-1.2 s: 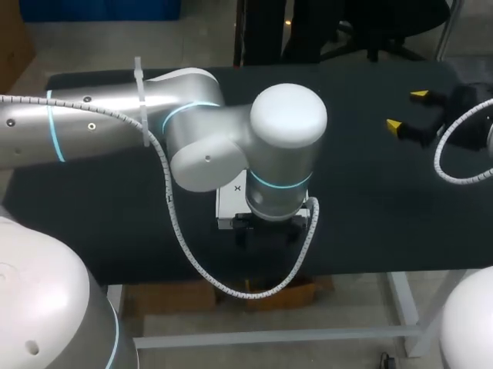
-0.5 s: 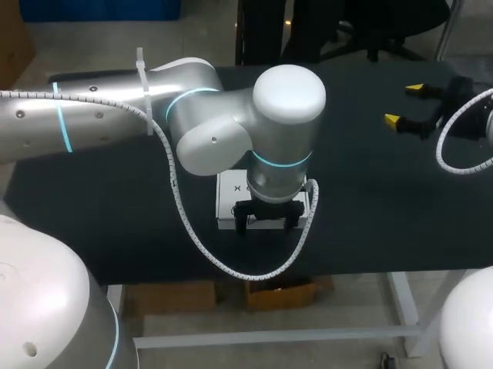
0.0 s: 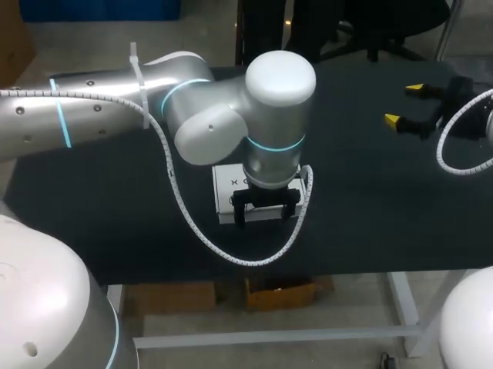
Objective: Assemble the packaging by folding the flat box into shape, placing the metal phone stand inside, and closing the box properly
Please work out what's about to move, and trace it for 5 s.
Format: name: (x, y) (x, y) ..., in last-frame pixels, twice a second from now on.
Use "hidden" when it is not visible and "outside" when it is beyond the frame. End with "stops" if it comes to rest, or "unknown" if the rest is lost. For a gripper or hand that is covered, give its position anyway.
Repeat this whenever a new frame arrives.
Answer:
white cardboard box: (259, 192) (257, 182) (256, 168) (254, 152) (251, 135) (251, 120) (250, 105) (250, 101) (250, 99) (248, 96) (247, 94)
robot's left gripper: (263, 217) (260, 205) (258, 190) (259, 172) (254, 152) (253, 133) (253, 118) (253, 110) (248, 116) (227, 135) (216, 145)

